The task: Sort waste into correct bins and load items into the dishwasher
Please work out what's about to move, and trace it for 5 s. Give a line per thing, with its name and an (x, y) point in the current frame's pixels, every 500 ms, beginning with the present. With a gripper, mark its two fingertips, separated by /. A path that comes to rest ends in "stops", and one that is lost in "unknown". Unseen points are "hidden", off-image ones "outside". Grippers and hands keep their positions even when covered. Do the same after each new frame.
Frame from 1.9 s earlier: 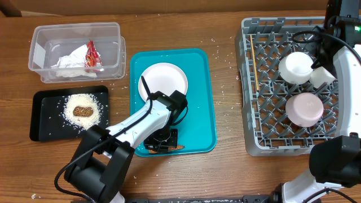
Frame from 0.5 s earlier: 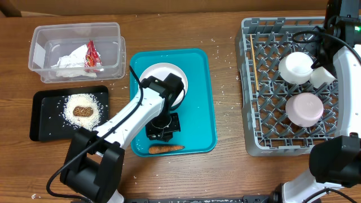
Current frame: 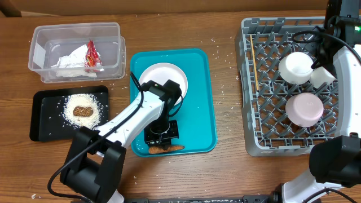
orange carrot: (165, 149) (165, 149) (165, 149) (165, 147) (163, 144) (161, 130) (160, 107) (159, 95) stops
pale pink plate: (163, 84) (163, 84) (163, 84) (163, 83) (164, 82) (168, 73) (170, 67) (170, 67) (170, 67) (170, 67) (172, 60)
teal tray: (173, 102) (173, 102) (173, 102) (172, 101) (172, 100) (173, 91) (174, 85) stops
robot's left gripper: (166, 150)/(166, 150) (164, 155)/(165, 155) (163, 156)/(163, 156) (163, 155)/(163, 155) (160, 153)/(160, 153) (159, 135)/(159, 135) (156, 114)/(156, 114) (158, 105)/(158, 105) (146, 87)/(165, 83) (148, 95)/(163, 85) (150, 101)/(162, 91)

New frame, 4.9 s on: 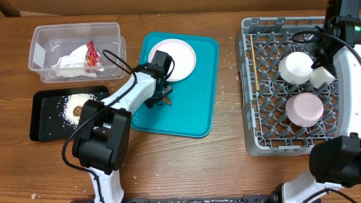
orange carrot: (160, 92) (153, 96) (134, 80) (89, 87) (86, 101) stops
robot's left gripper: (150, 101)/(162, 91) (153, 100)/(157, 97) (132, 84)/(135, 80) (85, 91)/(88, 87) (78, 105)/(81, 98) (95, 98)/(99, 91) (114, 74)/(121, 68) (116, 73)/(129, 65) (148, 92)/(148, 92) (154, 109)/(154, 109) (154, 124)/(154, 124)

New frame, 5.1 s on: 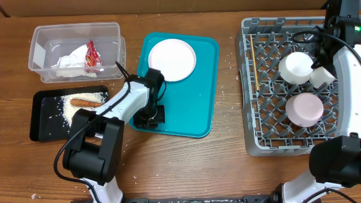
pale pink plate: (172, 60) (170, 63) (168, 68) stops
teal tray: (174, 85) (174, 89) (175, 92) stops
robot's left gripper: (153, 129)/(154, 129) (156, 134)/(156, 134) (164, 139)/(164, 139) (157, 95)/(158, 95) (80, 80)/(108, 64) (26, 110)/(39, 78) (22, 111)/(34, 78) (18, 113)/(31, 81) stops
robot's right gripper: (310, 47)/(336, 67) (310, 47)/(336, 67) (310, 47)/(336, 67) (310, 47)/(336, 67) (310, 47)/(336, 67) (310, 47)/(336, 67) (276, 33)/(296, 53) (205, 44)/(232, 50) (186, 59)/(208, 66) (177, 71)/(195, 77) (183, 75)/(194, 78)

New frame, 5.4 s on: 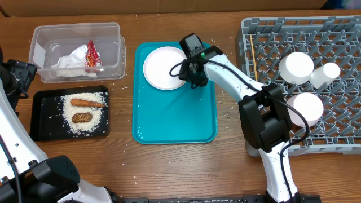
pale pink plate: (168, 68) (176, 67) (203, 47) (258, 35) hidden (282, 31) (281, 34) (278, 45) stops
robot's right gripper: (185, 77)/(195, 80) (193, 82)/(193, 82) (236, 53)/(236, 53) (294, 42)/(294, 42) (312, 33)/(312, 33) (310, 31)/(310, 31) (302, 35)/(302, 35) (286, 43)/(299, 43) (256, 43)/(288, 47) (253, 58)/(287, 66) (244, 102)/(278, 105)

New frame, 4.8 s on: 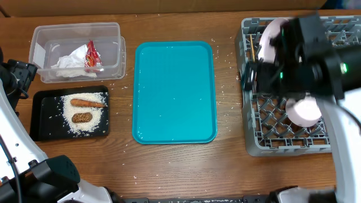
robot's right gripper: (242, 87)/(276, 91) (243, 102)/(277, 105) (244, 104)/(278, 104) (275, 106)/(312, 101) (260, 116)/(291, 111) (254, 118)/(283, 109) (257, 114)/(288, 106) (255, 117)/(284, 111) stops

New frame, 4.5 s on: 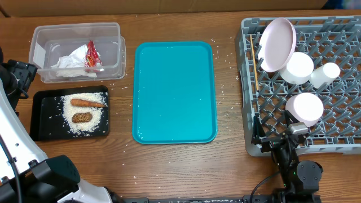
robot's left gripper: (17, 114)/(30, 82) (18, 116)/(32, 84) (41, 99)/(64, 73) (85, 104)/(114, 98) (94, 116)/(122, 113) (96, 120)/(125, 118) (107, 118)/(137, 121) (105, 118)/(135, 121) stops

